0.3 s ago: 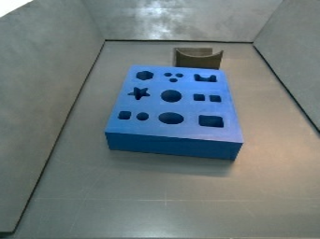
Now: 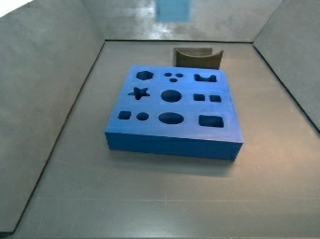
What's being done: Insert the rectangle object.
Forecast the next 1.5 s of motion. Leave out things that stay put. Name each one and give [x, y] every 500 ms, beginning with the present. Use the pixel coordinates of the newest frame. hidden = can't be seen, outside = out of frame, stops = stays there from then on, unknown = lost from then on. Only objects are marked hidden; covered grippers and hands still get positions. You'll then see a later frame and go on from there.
light blue rectangular block: [173, 2] hidden hidden [206, 72]

